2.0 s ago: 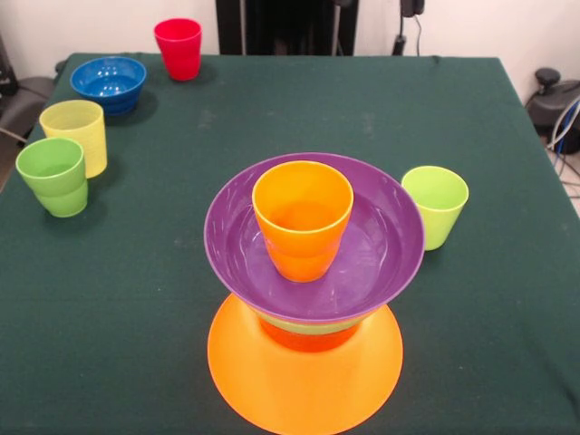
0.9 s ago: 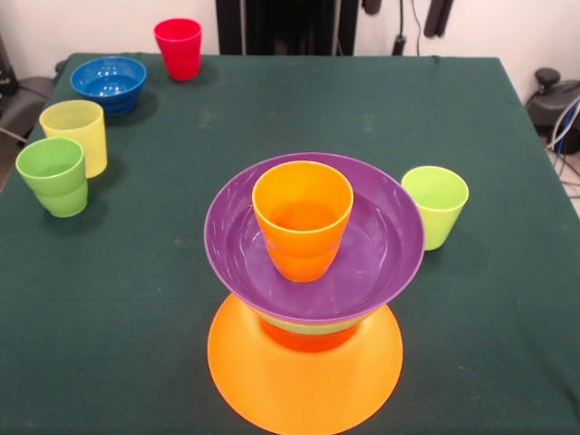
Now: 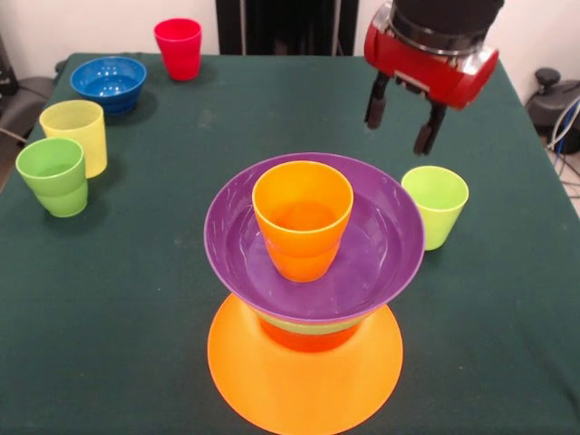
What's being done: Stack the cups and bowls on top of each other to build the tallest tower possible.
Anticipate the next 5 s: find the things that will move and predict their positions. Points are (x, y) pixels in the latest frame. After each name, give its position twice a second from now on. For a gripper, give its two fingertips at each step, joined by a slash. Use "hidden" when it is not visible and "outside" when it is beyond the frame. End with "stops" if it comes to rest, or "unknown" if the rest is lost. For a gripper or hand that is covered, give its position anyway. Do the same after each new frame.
light green cup: (433, 208) (433, 208) (433, 208) (433, 208) (433, 208) (432, 207) (421, 198) (419, 190) (419, 202) (420, 208) (420, 208)
gripper: (417, 152)/(381, 132) (417, 182)/(382, 163) (438, 202)/(403, 184) (442, 201)/(409, 184) (430, 195)/(400, 178) (418, 189)/(390, 172) (405, 181)/(379, 164) (390, 178)/(387, 176) (392, 182)/(391, 181) (395, 183)/(395, 183) (399, 182)/(399, 182)

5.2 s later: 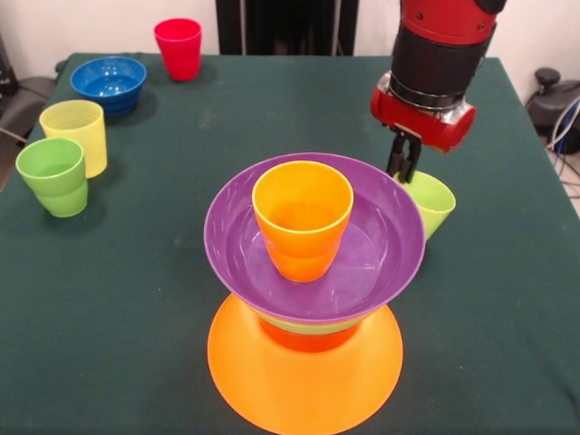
light green cup: (420, 208) (424, 189) (430, 154) (423, 142) (410, 132) (418, 115) (434, 94) (459, 59) (473, 31) (468, 66) (458, 91)
gripper: (400, 181)/(400, 181) (404, 167)/(404, 167) (415, 124)/(415, 124) (410, 105)/(410, 105) (390, 99)/(390, 99) (395, 57)/(395, 57) (412, 57)/(412, 57) (438, 7)/(438, 7) outside (436, 2)/(436, 2) (427, 38)/(427, 38)

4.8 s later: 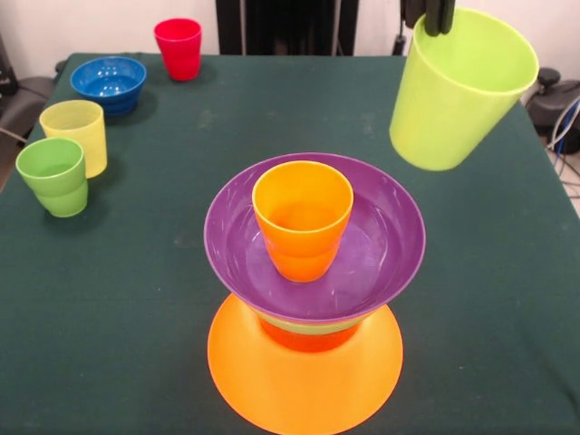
light green cup: (462, 88) (451, 93) (427, 87) (409, 89) (381, 104) (365, 110) (361, 107) (342, 110) (304, 127) (274, 153) (276, 164)
gripper: (430, 30)/(430, 30) (418, 35)/(418, 35) (389, 27)/(389, 27) (369, 28)/(369, 28) (338, 47)/(338, 47) (328, 54)/(328, 54) (330, 48)/(330, 48) (305, 51)/(305, 51) (263, 73)/(263, 73) (233, 102)/(233, 102) (243, 114)/(243, 114)

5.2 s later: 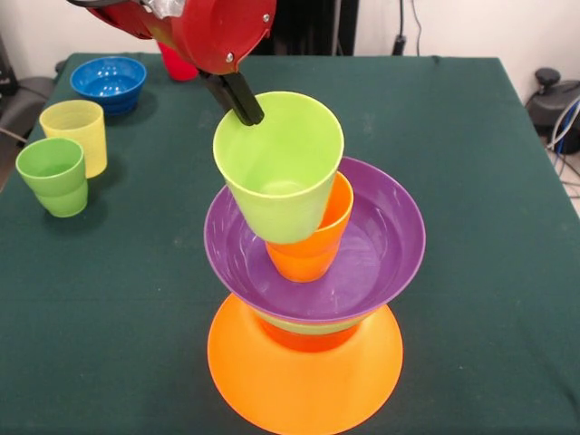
light green cup: (279, 166) (277, 168) (287, 158) (299, 143) (320, 123) (327, 111) (311, 109) (303, 118) (314, 127) (323, 130) (315, 129)
gripper: (244, 115)/(244, 115) (242, 117)/(242, 117) (248, 114)/(248, 114) (261, 92)/(261, 92) (276, 67)/(276, 67) (290, 54)/(290, 54) (272, 51)/(272, 51) (262, 63)/(262, 63) (276, 71)/(276, 71) (283, 71)/(283, 71) (275, 71)/(275, 71)

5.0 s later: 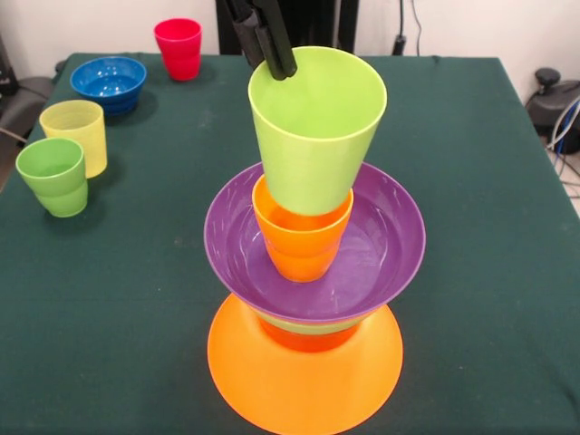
light green cup: (315, 129) (310, 134) (295, 133) (280, 135) (265, 137) (253, 135) (250, 129) (258, 127) (265, 130) (269, 135) (271, 139)
gripper: (275, 71)/(275, 71) (272, 79)/(272, 79) (256, 74)/(256, 74) (242, 78)/(242, 78) (229, 78)/(229, 78) (218, 76)/(218, 76) (214, 68)/(214, 68) (224, 63)/(224, 63) (230, 68)/(230, 68) (233, 73)/(233, 73) (236, 79)/(236, 79)

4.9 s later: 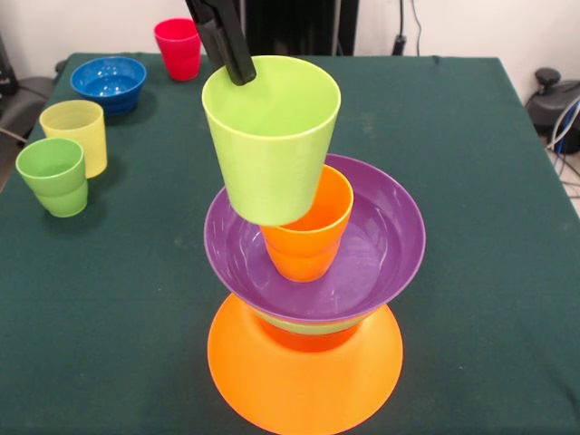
light green cup: (271, 139) (272, 142) (277, 136) (282, 135) (295, 148) (302, 149) (304, 136) (304, 138) (303, 148) (317, 155) (325, 155)
gripper: (236, 76)/(236, 76) (236, 80)/(236, 80) (242, 79)/(242, 79) (247, 72)/(247, 72) (259, 86)/(259, 86) (266, 94)/(266, 94) (269, 81)/(269, 81) (271, 78)/(271, 78) (267, 89)/(267, 89) (285, 99)/(285, 99) (292, 99)/(292, 99)

